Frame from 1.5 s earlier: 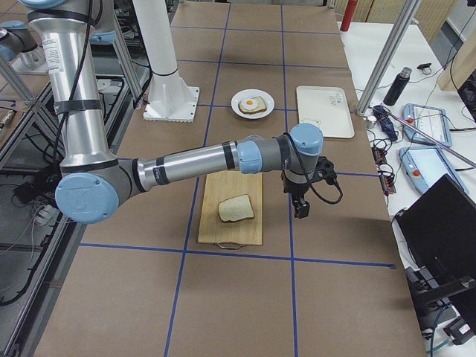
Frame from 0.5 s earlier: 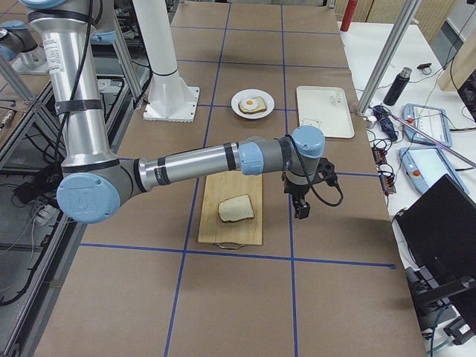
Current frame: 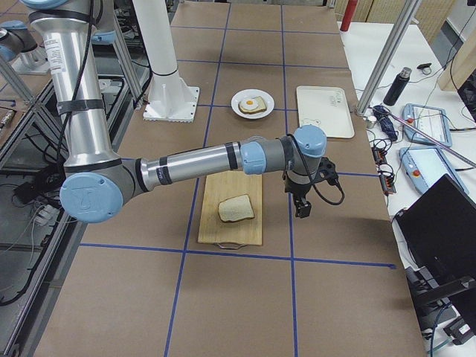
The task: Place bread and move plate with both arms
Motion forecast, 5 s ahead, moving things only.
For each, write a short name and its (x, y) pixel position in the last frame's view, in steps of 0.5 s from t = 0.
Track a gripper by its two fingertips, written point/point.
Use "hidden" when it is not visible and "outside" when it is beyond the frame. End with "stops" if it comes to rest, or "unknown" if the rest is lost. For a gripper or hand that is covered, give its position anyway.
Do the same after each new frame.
robot's right gripper: (288, 193)/(298, 215) (282, 193)/(292, 216) (269, 196)/(276, 217) (256, 201)/(260, 221) (247, 205)/(249, 223) (246, 209)/(248, 225) (246, 215)/(247, 224) (247, 217)/(247, 219) (250, 202)/(251, 203) (266, 162)/(266, 163) (267, 112)/(266, 112)

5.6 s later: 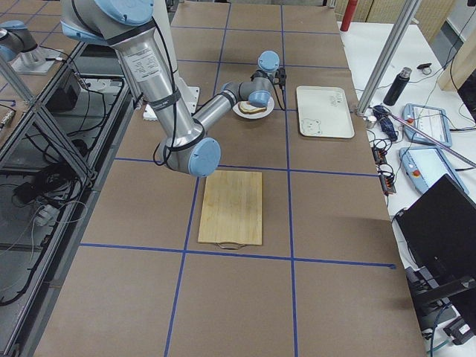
robot's left gripper: outside outside outside/(264, 0) outside/(264, 0) outside outside/(266, 0) (265, 15)/(267, 17) (263, 48)/(266, 49) (251, 72)/(256, 70) (244, 82)/(250, 80) (243, 88)/(248, 86)
robot's right gripper: (257, 92)/(257, 92) (258, 97)/(258, 98) (260, 98)/(260, 98) (261, 100)/(261, 100) (261, 103)/(262, 104) (264, 97)/(265, 108) (278, 115)/(280, 132) (290, 145)/(294, 163) (293, 158)/(298, 177) stops

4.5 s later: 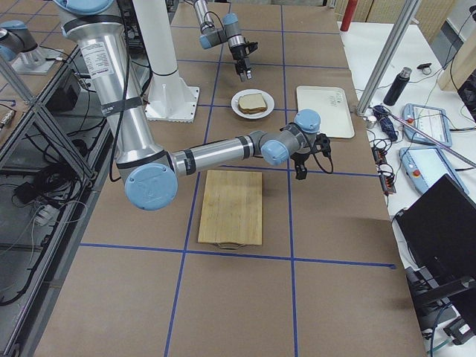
plain bread slice: (252, 102) (252, 102) (252, 102) (252, 102) (252, 102) (253, 103) (258, 103) (279, 100) (300, 97) (316, 96) (320, 100)
white round plate: (252, 104) (252, 104) (252, 104) (252, 104) (252, 104) (253, 105) (258, 104) (279, 101) (300, 99) (316, 98) (319, 101)
toast with fried egg: (252, 105) (252, 105) (252, 105) (252, 105) (252, 105) (253, 106) (258, 106) (279, 103) (300, 100) (316, 99) (320, 103)
robot's left gripper: (244, 83)/(250, 80) (243, 89)/(248, 86) (243, 91)/(248, 88) (244, 95)/(248, 92) (243, 97)/(246, 95) (244, 98)/(245, 97) (244, 96)/(244, 96) (252, 87)/(252, 87) (282, 83)/(282, 82) (304, 90)/(305, 90) (308, 95)/(308, 94)

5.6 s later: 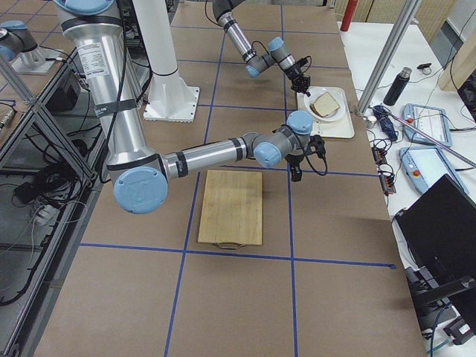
robot's left gripper: (308, 98)/(309, 97) (296, 91)/(302, 87) (285, 80)/(291, 75) (284, 68)/(290, 62) (301, 40)/(304, 44) (304, 16)/(303, 25) (287, 3)/(284, 10) (278, 1)/(274, 7) stops
robot's right gripper: (289, 161)/(294, 180) (290, 161)/(295, 179) (294, 159)/(299, 178) (304, 159)/(309, 179) (304, 166)/(309, 186) (304, 170)/(308, 190) (300, 176)/(304, 196) (289, 177)/(292, 198) (282, 184)/(285, 205) (277, 188)/(282, 210) (277, 188)/(282, 210)

